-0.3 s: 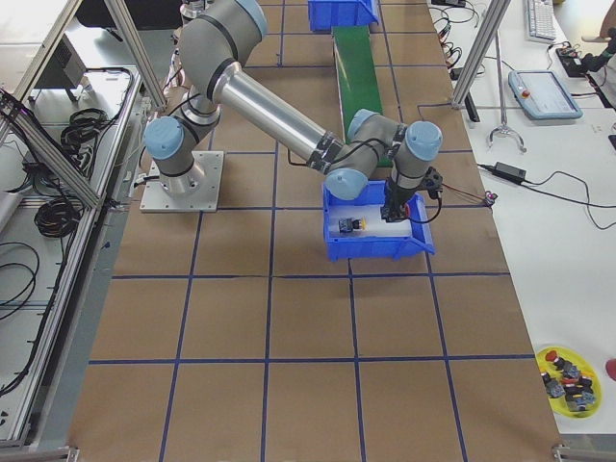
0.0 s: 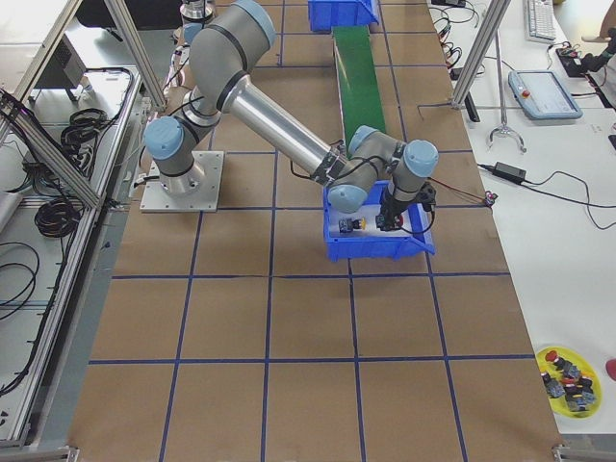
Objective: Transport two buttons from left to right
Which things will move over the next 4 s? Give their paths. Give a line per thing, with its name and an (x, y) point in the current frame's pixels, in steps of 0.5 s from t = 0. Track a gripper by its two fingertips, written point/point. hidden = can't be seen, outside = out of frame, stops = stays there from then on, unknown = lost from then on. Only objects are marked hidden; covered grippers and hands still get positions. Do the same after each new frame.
robot's right gripper: (384, 217)/(387, 228) (379, 221)/(381, 232) (379, 218)/(381, 233) (381, 208)/(385, 233) (390, 183)/(396, 208) (377, 126)/(383, 151) (341, 78)/(341, 99) (329, 68)/(328, 87) (326, 64)/(325, 83)

